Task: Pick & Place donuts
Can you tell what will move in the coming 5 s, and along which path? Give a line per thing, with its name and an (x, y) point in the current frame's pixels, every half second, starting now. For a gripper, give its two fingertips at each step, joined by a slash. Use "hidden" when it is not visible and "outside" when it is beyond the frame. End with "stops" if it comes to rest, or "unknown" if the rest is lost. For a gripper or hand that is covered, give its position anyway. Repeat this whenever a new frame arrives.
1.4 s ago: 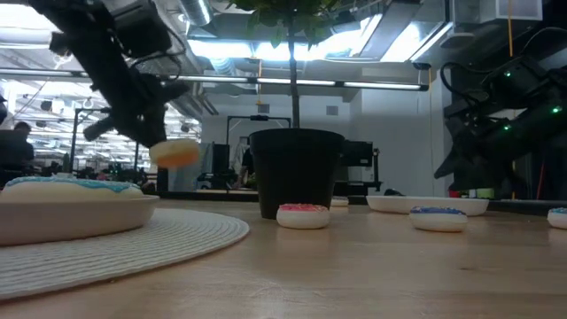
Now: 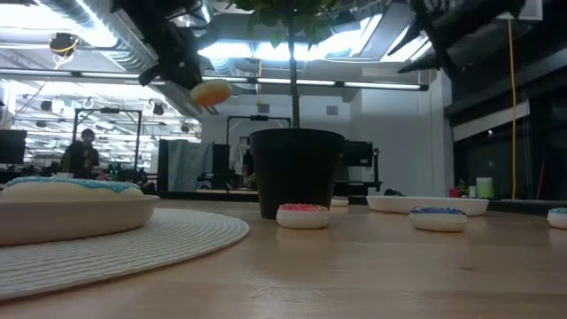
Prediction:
chocolate-frosted donut: (211, 92) (222, 83) (233, 74) (241, 68) (248, 65) (259, 66) (267, 64) (268, 61) (268, 62) (269, 62) (291, 66)
robot's left gripper: (204, 96)/(205, 95) (224, 80)/(225, 79) (232, 73)/(233, 72) (234, 72)/(235, 71) (239, 68)/(240, 67) (254, 73)/(255, 73) (261, 66)/(262, 66) (262, 65)/(262, 65) (261, 66)/(263, 65) (255, 70)/(265, 62) (234, 54)/(245, 43)
robot's right gripper: (386, 56)/(395, 72) (348, 43)/(358, 58) (317, 40)/(325, 55) (292, 50)/(299, 66) (275, 43)/(284, 68) (271, 42)/(281, 66) (272, 44)/(282, 69) (274, 48)/(281, 66) (276, 53)/(278, 59) (276, 51)/(278, 55) (287, 57)/(288, 60)

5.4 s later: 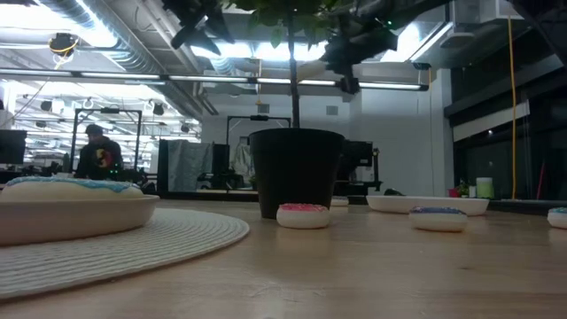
chocolate-frosted donut: (309, 70) (331, 84) (353, 97) (371, 108) (362, 105) (330, 93) hidden hidden hidden hidden hidden
robot's left gripper: (222, 54)/(232, 44) (221, 55)/(231, 45) (220, 55)/(231, 46) (220, 56)/(231, 46) (220, 56)/(231, 46) (222, 55)/(233, 43) (242, 27)/(250, 10) outside outside outside outside
robot's right gripper: (314, 64)/(315, 67) (353, 78)/(353, 81) (369, 94)/(370, 98) (371, 99)/(372, 103) (363, 95)/(364, 98) (325, 77)/(325, 81) (300, 12)/(300, 16) outside outside outside outside

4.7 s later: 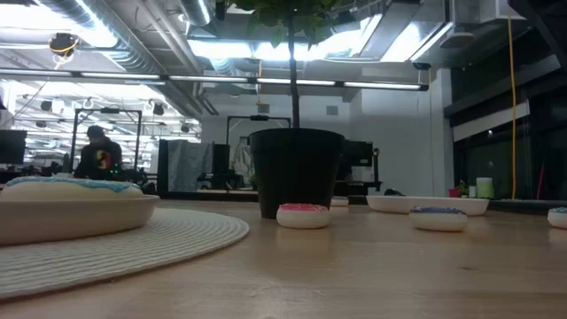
chocolate-frosted donut: hidden hidden hidden hidden hidden (237, 10) (215, 35) (193, 51) (173, 57) (155, 73) (134, 97)
robot's left gripper: outside outside outside (245, 6)/(245, 6) (246, 6)/(246, 6) (234, 29)/(234, 29) (210, 38)/(210, 38) (186, 40)/(186, 40) (162, 49)/(162, 49) (153, 69)/(153, 68) (148, 94)/(148, 94)
robot's right gripper: outside outside (326, 22)/(326, 39) (358, 75)/(364, 82) (411, 93)/(420, 96) (411, 95)/(420, 102) (425, 117)/(434, 124) (442, 146)/(453, 152) (448, 154)/(459, 159) stops

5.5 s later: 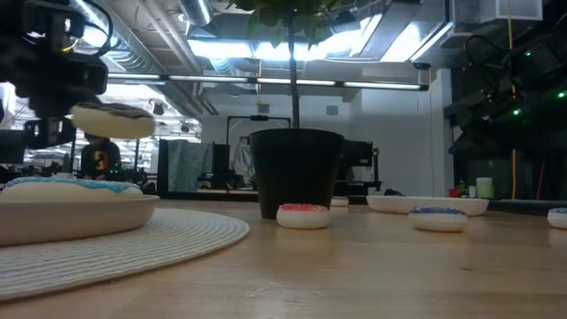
chocolate-frosted donut: (113, 121) (34, 123) (10, 128) (1, 144) (0, 172) (0, 183) stops
large light-blue-frosted donut: (72, 192) (72, 192) (72, 192) (72, 192) (75, 193) (87, 193) (98, 194) stops
shallow beige plate: (55, 218) (55, 218) (55, 218) (55, 218) (57, 218) (65, 219) (70, 219) stops
robot's left gripper: (102, 116)/(102, 115) (25, 114)/(25, 114) outside outside outside outside outside outside (34, 116)/(47, 76) (111, 104)/(119, 72) (157, 90)/(166, 68)

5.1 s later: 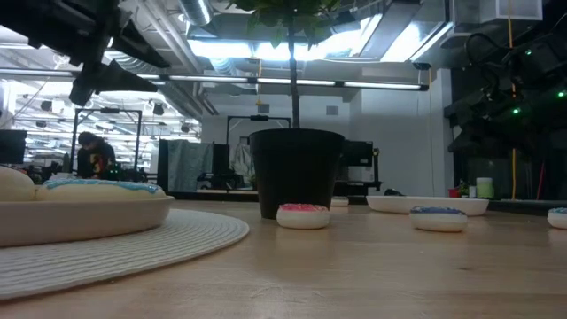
robot's left gripper: (159, 88)/(169, 68) (163, 92)/(174, 73) (169, 89)/(178, 64) (169, 90)/(178, 65) (154, 107)/(159, 82) (152, 115)/(152, 91) stops
robot's right gripper: (446, 152)/(458, 158) (432, 124)/(440, 132) (441, 50)/(456, 64) (466, 30)/(487, 41) (453, 53)/(476, 64) (441, 59)/(464, 69) (460, 60)/(481, 70) (546, 46)/(543, 62) outside outside outside

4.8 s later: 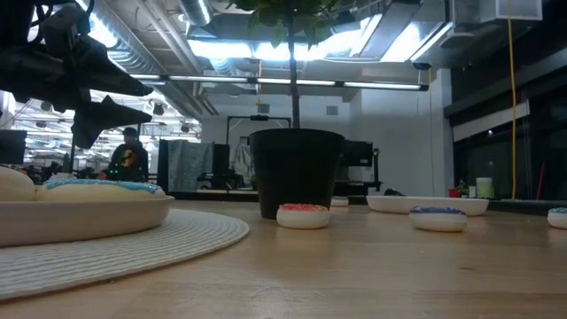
robot's left gripper: (151, 117)/(151, 94) (151, 117)/(151, 94) (151, 117)/(151, 94) (151, 117)/(151, 94) (151, 115)/(152, 91) (151, 71)/(145, 36) outside outside outside outside outside

